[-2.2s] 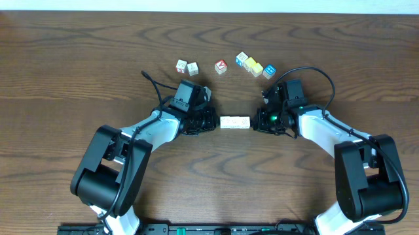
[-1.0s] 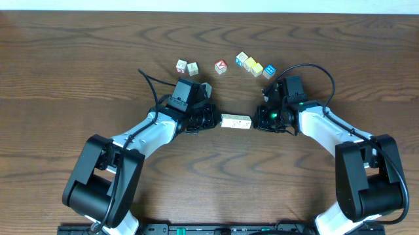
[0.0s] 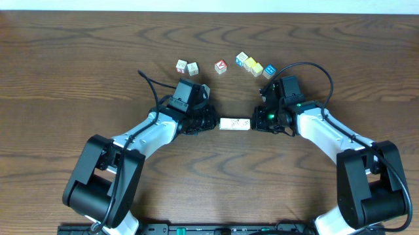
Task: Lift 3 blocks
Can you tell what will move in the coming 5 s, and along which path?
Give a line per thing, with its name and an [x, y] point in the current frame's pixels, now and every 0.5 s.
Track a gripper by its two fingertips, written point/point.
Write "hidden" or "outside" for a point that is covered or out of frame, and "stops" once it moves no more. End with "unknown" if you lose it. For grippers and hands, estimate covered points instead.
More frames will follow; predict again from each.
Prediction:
white block: [225, 123] [225, 123] [225, 123] [226, 121] [227, 117] [226, 117] stops
white block: [235, 124] [235, 124] [235, 123] [236, 121] [237, 118] [237, 118] [236, 118] [236, 117] [236, 117] stops
white block: [245, 124] [245, 124] [245, 123] [246, 122] [247, 119] [247, 119] [247, 118] [247, 118] [247, 118] [247, 113] [247, 113]
robot's left gripper: [219, 121]/[219, 121] [219, 121]/[219, 121] [219, 121]/[219, 121] [219, 119]/[220, 119] [220, 115]/[221, 115] [220, 115]/[221, 115] [220, 115]/[221, 115] [220, 115]/[220, 115] stops
robot's right gripper: [250, 123]/[250, 123] [250, 122]/[250, 122] [250, 122]/[250, 122] [250, 121]/[250, 121] [251, 118]/[251, 118] [251, 119]/[251, 119] [251, 118]/[251, 118] [251, 116]/[251, 116] [251, 116]/[251, 116] [251, 109]/[251, 109] [252, 111]/[252, 111]

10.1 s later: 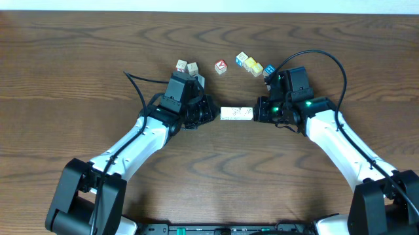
white block: [226, 114] [225, 114] [226, 119] [226, 119] [225, 121] [225, 121] stops
white block: [236, 114] [236, 114] [236, 117] [236, 118] [235, 120] [234, 121] stops
white block: [247, 114] [247, 115] [246, 115] [246, 118] [245, 119] [244, 122] stops
robot's left gripper: [220, 111]/[221, 110] [219, 112]/[220, 112] [221, 117]/[221, 117] [220, 116]/[221, 116] [219, 119]/[220, 119] [219, 119]/[220, 118] [219, 121]/[220, 121] [219, 121]/[219, 121] [219, 122]/[220, 122] stops
robot's right gripper: [252, 111]/[252, 111] [251, 112]/[251, 112] [250, 112]/[250, 112] [250, 116]/[250, 116] [249, 117]/[249, 117] [249, 120]/[249, 120] [249, 119]/[249, 119] [248, 120]/[248, 120] [249, 120]/[249, 120] [248, 120]/[248, 120] [249, 123]/[254, 123]

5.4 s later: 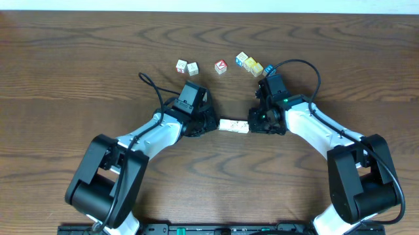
robot's left gripper: [213, 124]/[219, 122] [209, 123]/[217, 120] [182, 116]/[193, 112] [156, 125]/[178, 116] [152, 129]/[173, 119] stops
robot's right gripper: [249, 126]/[256, 127] [251, 125]/[258, 125] [259, 117]/[269, 118] [258, 138]/[282, 138] [250, 162]/[285, 156] [250, 162]/[286, 157] [254, 133]/[290, 129] [279, 120]/[312, 118] [293, 130]/[326, 129] [303, 131]/[336, 133] [306, 131]/[340, 135]

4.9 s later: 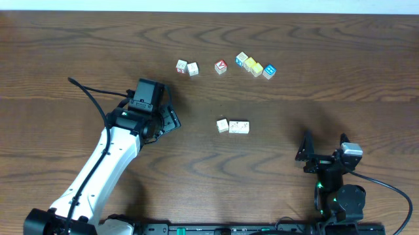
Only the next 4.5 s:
robot's left gripper: [151, 128]/[173, 118] [151, 128]/[173, 118] [150, 132]/[172, 122] [133, 117]/[158, 114] [118, 136]/[145, 136] [112, 135]/[139, 135] [109, 134]/[136, 133] [105, 135]/[133, 133] stops

